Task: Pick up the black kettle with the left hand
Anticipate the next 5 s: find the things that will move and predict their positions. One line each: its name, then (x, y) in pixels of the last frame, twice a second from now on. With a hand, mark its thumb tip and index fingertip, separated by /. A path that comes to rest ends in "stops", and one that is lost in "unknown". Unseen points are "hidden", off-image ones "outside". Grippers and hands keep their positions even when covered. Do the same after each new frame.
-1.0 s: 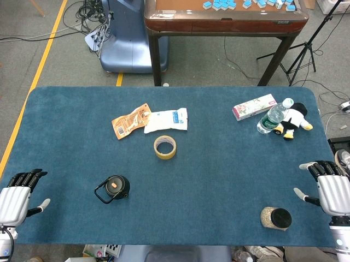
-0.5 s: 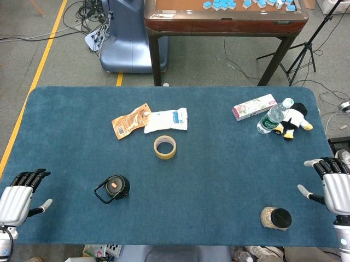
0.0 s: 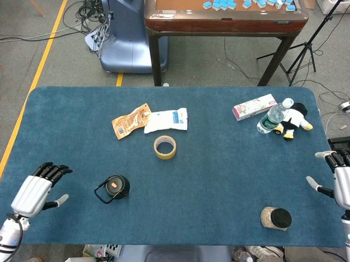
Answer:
left robot hand: (68, 195)/(72, 171) (87, 200)/(93, 183) (100, 205)/(106, 186) (105, 207)/(112, 189) (106, 209)/(113, 191) (106, 209)/(112, 191) (105, 211)/(109, 192) (104, 211)/(107, 193) (105, 213)/(109, 195) (106, 216)/(112, 199) (109, 214)/(114, 200)
right robot hand: (307, 177)/(316, 155) (306, 178)/(314, 156) (306, 182)/(313, 160) (308, 184)/(315, 162) (308, 185)/(315, 163) (308, 185)/(315, 163) (309, 184)/(317, 162) (313, 180)/(322, 158) (315, 182)/(323, 160) (316, 183)/(324, 162) (318, 185)/(327, 163)

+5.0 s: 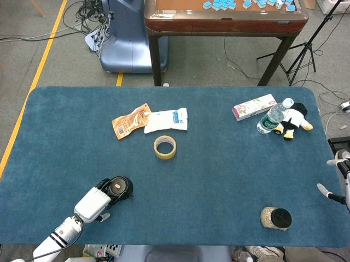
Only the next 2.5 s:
black kettle: (119, 189) (121, 192) (118, 196) (111, 189) (109, 186) (107, 184)
left robot hand: (109, 214)/(114, 200) (120, 212)/(114, 201) (129, 206)/(114, 200) (122, 192)/(105, 190) (116, 183)/(101, 185) (114, 181)/(101, 183)

